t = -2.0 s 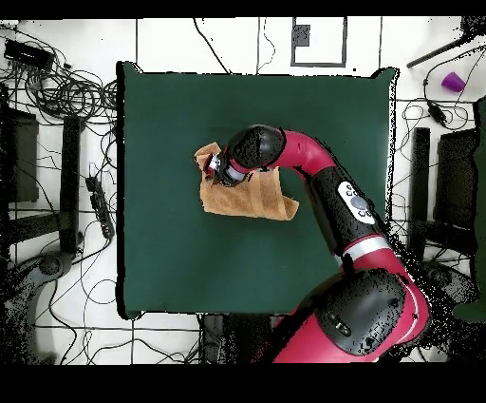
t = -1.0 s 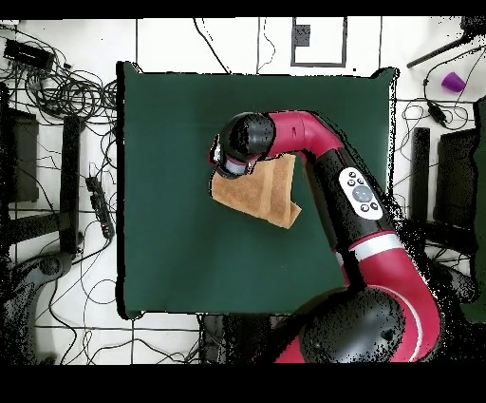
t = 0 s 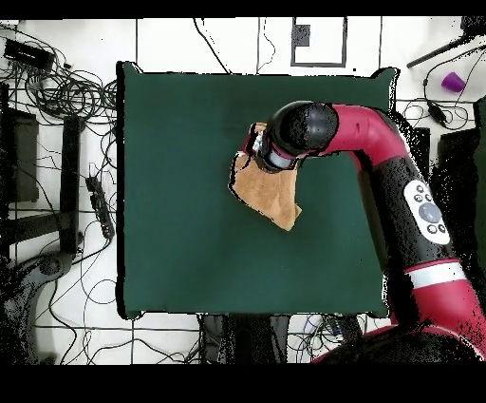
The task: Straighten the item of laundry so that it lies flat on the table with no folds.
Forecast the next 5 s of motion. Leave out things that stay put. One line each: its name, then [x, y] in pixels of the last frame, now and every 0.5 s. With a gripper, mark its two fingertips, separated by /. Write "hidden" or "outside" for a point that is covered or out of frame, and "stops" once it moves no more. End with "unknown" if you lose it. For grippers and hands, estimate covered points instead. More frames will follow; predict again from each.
tan towel: [267, 176] [267, 175] [266, 171] [263, 164] [267, 154] [272, 152] [252, 145] [223, 125] [228, 126] [254, 133] [266, 138]
gripper: [259, 159]/[260, 159] [259, 157]/[259, 157] [256, 155]/[256, 155] [258, 151]/[259, 151] [280, 147]/[280, 147] [282, 145]/[282, 145] [259, 133]/[259, 133] [221, 104]/[221, 104] [233, 107]/[234, 108] [271, 116]/[272, 116] [278, 130]/[278, 131]

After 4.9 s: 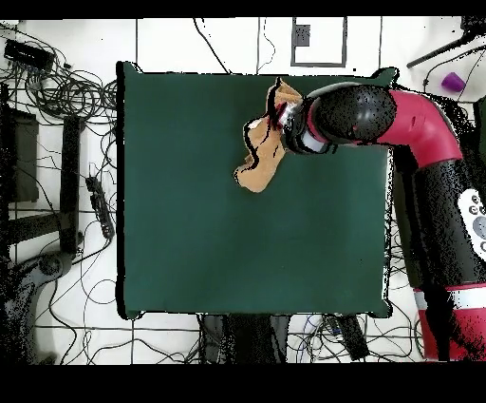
tan towel: [266, 137] [267, 148] [275, 156] [295, 175] [297, 177] [299, 179] [307, 186] [312, 192] stops
gripper: [279, 129]/[279, 129] [269, 144]/[270, 144] [286, 165]/[286, 166] [324, 176]/[325, 177] [310, 177]/[310, 178] [305, 190]/[305, 190] [324, 209]/[324, 209] [336, 222]/[336, 222] [332, 224]/[333, 224] [329, 226]/[330, 226] [327, 226]/[328, 226]

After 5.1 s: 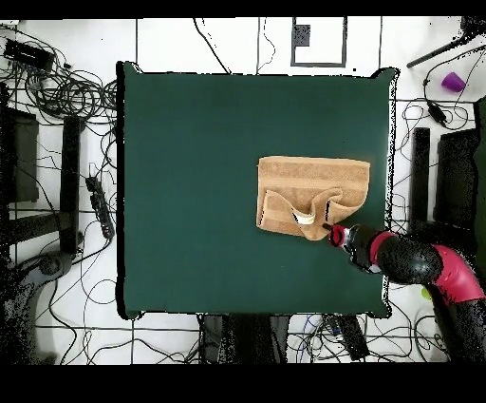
gripper: [327, 226]/[327, 226] [322, 227]/[322, 227] [322, 227]/[322, 227] [322, 230]/[322, 230] [319, 232]/[319, 232] [319, 233]/[319, 233] [321, 235]/[321, 235] [317, 235]/[317, 235] [312, 235]/[321, 235] stops

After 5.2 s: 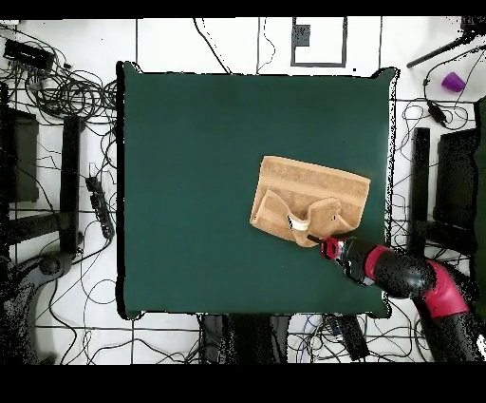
gripper: [311, 237]/[320, 237] [318, 250]/[326, 250] [321, 236]/[330, 237] [252, 196]/[266, 194] [232, 185]/[247, 182] [258, 179]/[273, 179] [271, 173]/[286, 174] [271, 164]/[287, 165] [263, 145]/[278, 146] [261, 130]/[276, 131] [264, 126]/[278, 128]

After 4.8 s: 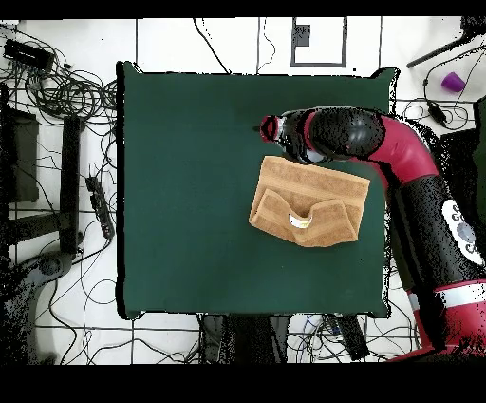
gripper: [262, 127]/[276, 129] [267, 127]/[281, 129] [295, 143]/[309, 145] [299, 158]/[313, 159] [279, 165]/[294, 165] [270, 170]/[285, 170] [270, 185]/[283, 186] [269, 184]/[282, 184] [284, 181]/[298, 180] [284, 187]/[298, 187] [268, 202]/[281, 201]

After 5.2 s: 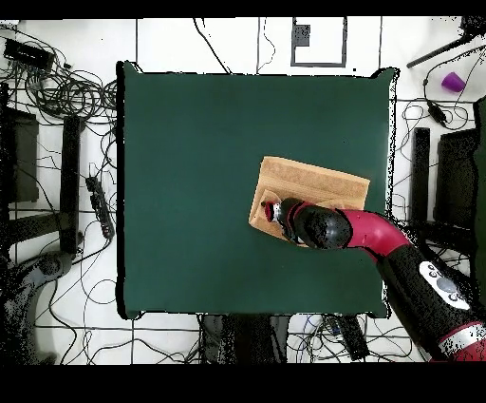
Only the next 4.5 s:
tan towel: [309, 202] [309, 202] [309, 203] [308, 204] [305, 206] [302, 209] stops
gripper: [265, 204]/[278, 203] [266, 202]/[279, 202] [268, 202]/[280, 203] [273, 217]/[285, 217] [259, 242]/[272, 241] [244, 259]/[256, 257] [242, 280]/[255, 277] [264, 285]/[275, 284] [259, 239]/[272, 238] [263, 194]/[276, 193]

